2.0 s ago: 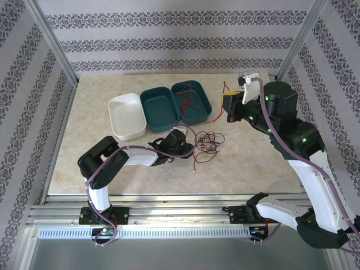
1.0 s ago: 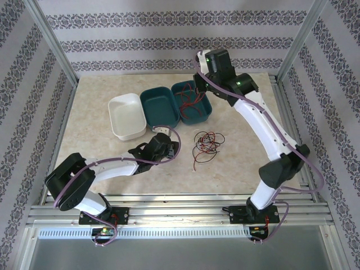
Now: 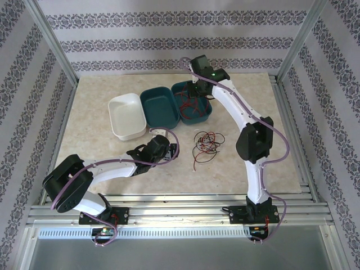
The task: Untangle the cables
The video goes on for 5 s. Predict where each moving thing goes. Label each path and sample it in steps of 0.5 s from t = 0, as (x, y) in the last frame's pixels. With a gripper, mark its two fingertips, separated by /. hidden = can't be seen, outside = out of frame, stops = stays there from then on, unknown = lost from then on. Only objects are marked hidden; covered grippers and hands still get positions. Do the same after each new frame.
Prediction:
red cable: (206, 147) (206, 147) (206, 147) (206, 147) (206, 147) (206, 147) (206, 147) (207, 148) (206, 149) (196, 155) (194, 149)
black cable bundle: (208, 146) (208, 146) (208, 146) (208, 146) (208, 146) (208, 146) (208, 146) (208, 146) (206, 148) (196, 155) (193, 152)
white cable: (207, 143) (207, 143) (207, 143) (207, 143) (207, 143) (207, 143) (207, 143) (207, 143) (205, 145) (195, 151) (193, 149)
white cable: (206, 144) (206, 144) (206, 144) (206, 144) (206, 144) (206, 144) (206, 144) (206, 144) (205, 146) (195, 153) (193, 150)
robot's left gripper: (161, 145)/(175, 146) (157, 145)/(176, 146) (157, 146)/(176, 147) (156, 146)/(175, 147) (151, 141)/(171, 141) (165, 138)/(184, 140) (187, 137)/(201, 140) (190, 143)/(203, 146) (190, 143)/(202, 146) (174, 148)/(186, 149) (173, 145)/(185, 146)
robot's right gripper: (194, 92)/(194, 92) (186, 94)/(186, 94) (186, 99)/(186, 98) (185, 105)/(188, 103) (186, 100)/(192, 97) (204, 113)/(215, 112) (220, 130)/(227, 132) (214, 135)/(218, 137) (213, 140)/(214, 140) (200, 146)/(200, 146) (198, 138)/(198, 138)

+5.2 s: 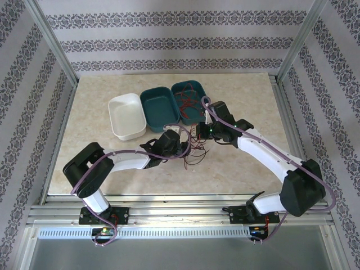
red cable: (195, 144) (194, 142) (193, 142) (192, 140) (192, 140) (191, 138) (193, 134) (200, 123) (210, 114) (224, 99) (230, 93)
robot's left gripper: (176, 144)/(187, 146) (175, 145)/(185, 146) (170, 138)/(183, 139) (174, 137)/(188, 139) (178, 140)/(191, 142) (182, 142)/(196, 146) (180, 148)/(188, 150) (181, 152)/(183, 152) (182, 152)/(182, 152) stops
robot's right gripper: (197, 131)/(197, 131) (199, 131)/(199, 131) (199, 130)/(199, 130) (197, 128)/(197, 127) (195, 128)/(196, 128) (194, 126)/(195, 126) (199, 122)/(200, 122) (209, 112)/(210, 112) (222, 101)/(222, 101) (239, 87)/(240, 87) (248, 83)/(248, 83)

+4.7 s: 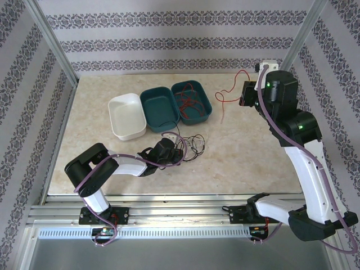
red cable: (230, 93) (229, 93) (217, 86) (198, 83) (190, 83) (192, 93) (192, 97) (192, 101) stops
black cable bundle: (187, 146) (187, 147) (191, 155) (193, 157) (192, 156) stops
white cable: (191, 145) (191, 146) (192, 151) stops
white cable: (192, 146) (192, 147) (193, 152) stops
robot's left gripper: (182, 153)/(182, 153) (182, 156)/(182, 156) (186, 161)/(186, 161) (186, 157)/(188, 158) (179, 150)/(188, 155) (167, 140)/(184, 147) (154, 140)/(172, 143) (152, 142)/(170, 144) (150, 143)/(168, 143) stops
robot's right gripper: (248, 83)/(248, 83) (242, 81)/(242, 81) (229, 75)/(230, 75) (210, 70)/(211, 70) (199, 70)/(200, 70) (204, 78)/(204, 78) (204, 94)/(204, 94) (203, 92)/(203, 92) (202, 99)/(202, 99) (202, 105)/(203, 105) (201, 106)/(205, 105)

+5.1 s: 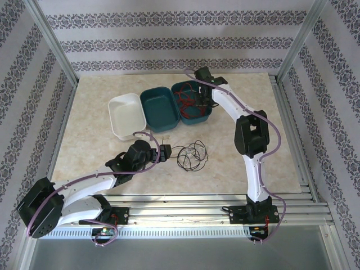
white cable: (191, 152) (191, 152) (191, 152) (191, 152) (191, 152) (191, 151) (189, 150) (188, 149) (186, 145) (182, 130) (178, 107)
robot's left gripper: (150, 146)/(168, 146) (152, 144)/(170, 144) (168, 144)/(180, 146) (177, 148)/(186, 150) (182, 151)/(186, 152) (186, 147)/(186, 147) (188, 141)/(188, 141) (188, 139)/(188, 139) (188, 127)/(188, 127) (179, 113)/(179, 113) (170, 98)/(170, 98)
robot's right gripper: (201, 103)/(206, 103) (204, 99)/(214, 99) (215, 116)/(233, 120) (232, 122)/(248, 130) (231, 126)/(247, 135) (211, 140)/(229, 143) (200, 149)/(218, 150) (195, 147)/(213, 148) (196, 148)/(214, 150) (197, 148)/(215, 150) (199, 143)/(218, 145)

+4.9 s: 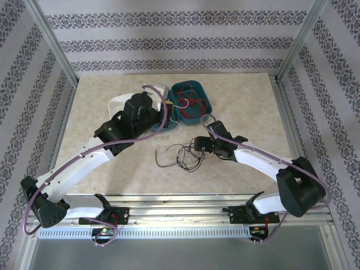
white cable: (178, 112) (175, 85) (166, 90) (167, 99) (165, 107) (163, 113) stops
robot's left gripper: (170, 104)/(170, 104) (163, 79)/(163, 79) (159, 78)/(159, 78) (160, 88)/(160, 88) (162, 102)/(162, 102) (154, 107)/(164, 108) (154, 106)/(165, 107) (167, 147)/(175, 149) (175, 151)/(179, 152) (177, 152)/(179, 152) (183, 140)/(183, 140)
robot's right gripper: (198, 144)/(217, 146) (204, 139)/(223, 142) (210, 135)/(229, 139) (213, 137)/(233, 142) (217, 139)/(237, 146) (219, 141)/(239, 148) (223, 141)/(242, 148) (213, 142)/(232, 147) (209, 144)/(228, 150) (208, 144)/(226, 149) (207, 143)/(225, 148)

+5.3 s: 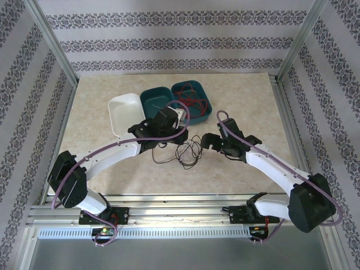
black cable bundle: (184, 154) (187, 151) (191, 151) (203, 145) (204, 143) (205, 142) (206, 140) (208, 142) stops
white cable: (188, 147) (191, 140) (196, 133) (200, 125) (191, 114) (181, 104) (172, 93) (149, 79) (153, 77) (161, 87) (166, 94)
robot's left gripper: (186, 134)/(186, 134) (190, 122)/(190, 122) (198, 122)/(198, 122) (194, 116)/(194, 116) (183, 101)/(183, 101) (169, 93)/(169, 93) (150, 72)/(150, 72) (147, 61)/(147, 61) (150, 61)/(150, 61) (155, 69)/(155, 69) (157, 77)/(157, 77)
robot's right gripper: (205, 142)/(223, 147) (197, 145)/(215, 146) (193, 140)/(209, 140) (205, 141)/(214, 143) (216, 144)/(223, 146) (219, 144)/(227, 147) (221, 144)/(234, 150) (225, 146)/(237, 152) (226, 142)/(240, 150) (229, 141)/(246, 149) (231, 141)/(247, 150)

